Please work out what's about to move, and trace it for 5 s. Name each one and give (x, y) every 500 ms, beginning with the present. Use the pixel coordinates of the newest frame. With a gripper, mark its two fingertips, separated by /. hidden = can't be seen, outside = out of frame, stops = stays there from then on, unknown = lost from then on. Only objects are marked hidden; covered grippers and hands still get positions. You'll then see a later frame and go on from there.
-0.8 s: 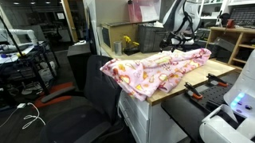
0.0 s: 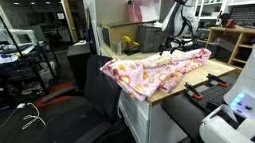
pink patterned blanket: (156, 72) (156, 72) (156, 72) (156, 72) (156, 72) (156, 72) (156, 72) (156, 72) (158, 72) (160, 71) (161, 70)
gripper: (171, 53)/(161, 55) (159, 48)/(150, 49) (158, 51)/(153, 51) (158, 54)/(157, 54) (156, 56)/(156, 56) (155, 60)/(155, 60) (154, 64)/(154, 64) (152, 63)/(151, 63) (155, 68)/(155, 68) (161, 63)/(161, 63) (164, 61)/(164, 61)

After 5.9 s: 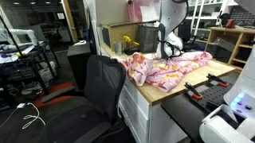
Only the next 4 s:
gripper: (167, 60)/(167, 60) (167, 59)/(164, 60) (169, 59)/(160, 59) (171, 55)/(160, 57) (173, 46)/(163, 49) (173, 28)/(161, 29) (169, 21)/(156, 21) stops

